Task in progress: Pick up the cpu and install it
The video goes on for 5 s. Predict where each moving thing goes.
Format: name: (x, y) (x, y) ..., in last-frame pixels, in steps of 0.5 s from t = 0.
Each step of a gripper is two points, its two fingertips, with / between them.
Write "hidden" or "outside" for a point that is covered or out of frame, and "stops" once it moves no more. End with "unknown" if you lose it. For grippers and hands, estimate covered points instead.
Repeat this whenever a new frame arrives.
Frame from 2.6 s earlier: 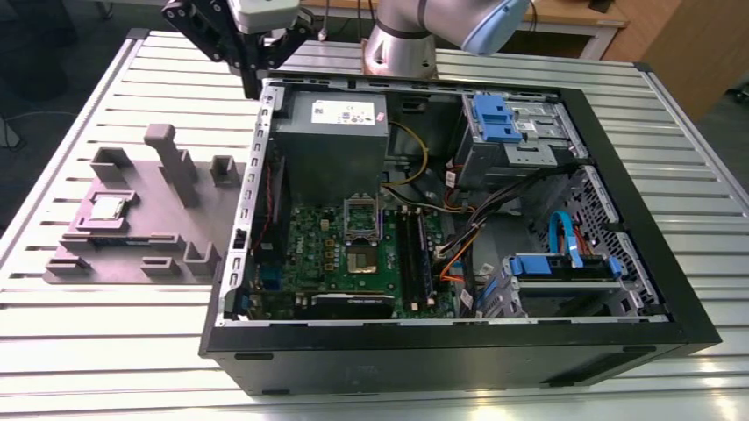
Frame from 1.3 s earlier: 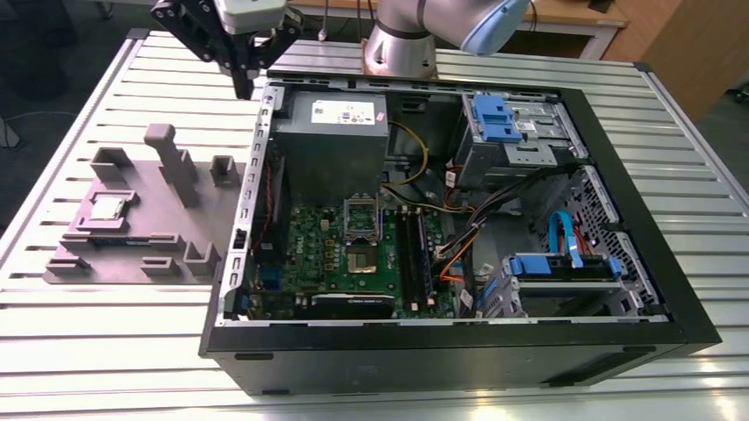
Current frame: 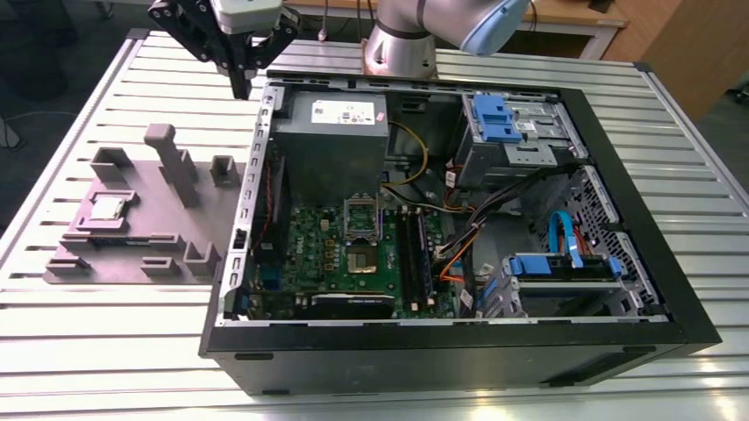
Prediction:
gripper: (245, 100)/(245, 100) (245, 100)/(244, 100) (241, 100)/(241, 100) (238, 100)/(238, 100) (237, 100)/(237, 100) (236, 100)/(236, 100) (233, 100)/(233, 100) stops

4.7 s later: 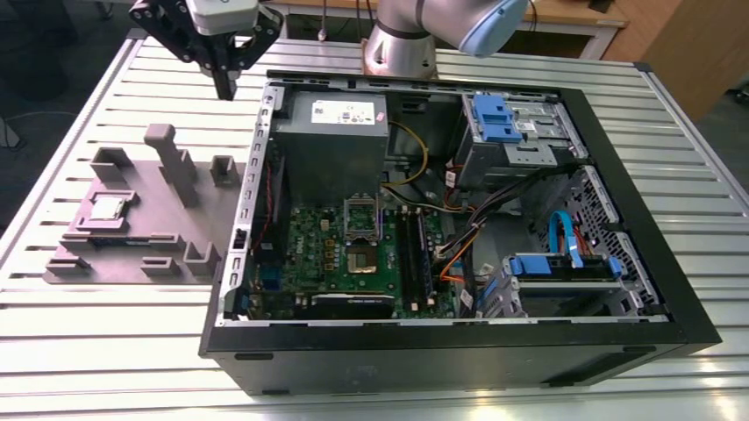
gripper: (230, 101)/(230, 101) (229, 101)/(229, 101) (228, 101)/(228, 101) (227, 101)/(227, 101) (226, 102)/(226, 102) (225, 102)/(225, 102) (224, 102)/(224, 102) (223, 102)/(223, 102) (220, 102)/(220, 102) stops

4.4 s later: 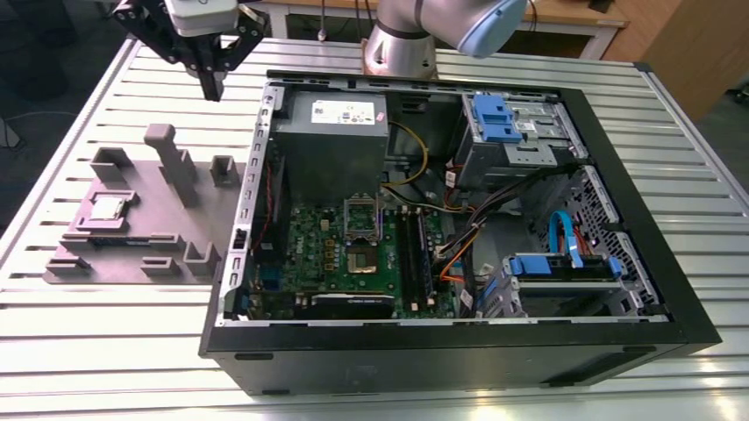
gripper: (217, 102)/(217, 102) (215, 102)/(214, 102) (212, 103)/(212, 103) (212, 103)/(212, 103) (212, 103)/(212, 103) (208, 108)/(207, 108) (207, 109)/(206, 109) (205, 110)/(205, 110) stops

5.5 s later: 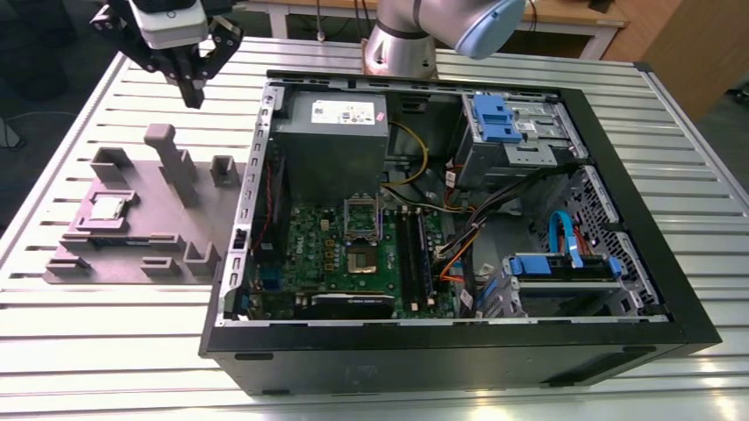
gripper: (198, 110)/(198, 110) (195, 110)/(195, 110) (194, 109)/(194, 109) (192, 109)/(192, 109) (190, 109)/(190, 109) (188, 109)/(188, 109) (185, 109)/(185, 109) stops

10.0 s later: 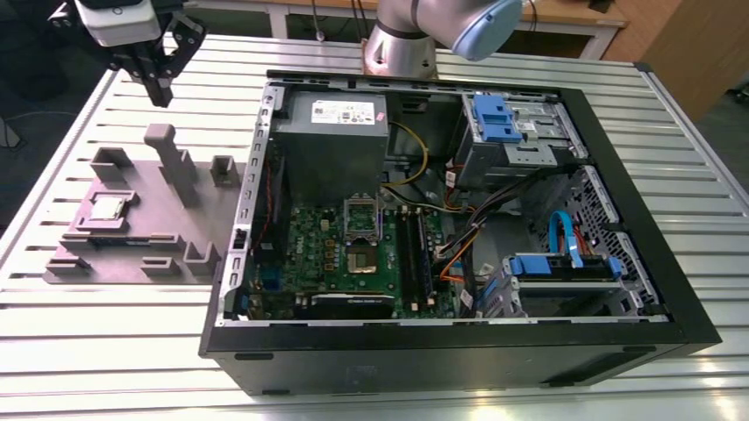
gripper: (166, 109)/(166, 109) (165, 109)/(165, 109) (164, 109)/(164, 109) (163, 109)/(163, 109) (162, 109)/(162, 109) (160, 109)/(160, 109) (160, 109)/(160, 109) (156, 109)/(155, 109) (149, 109)/(149, 109) (140, 109)/(139, 109) (136, 109)/(136, 109)

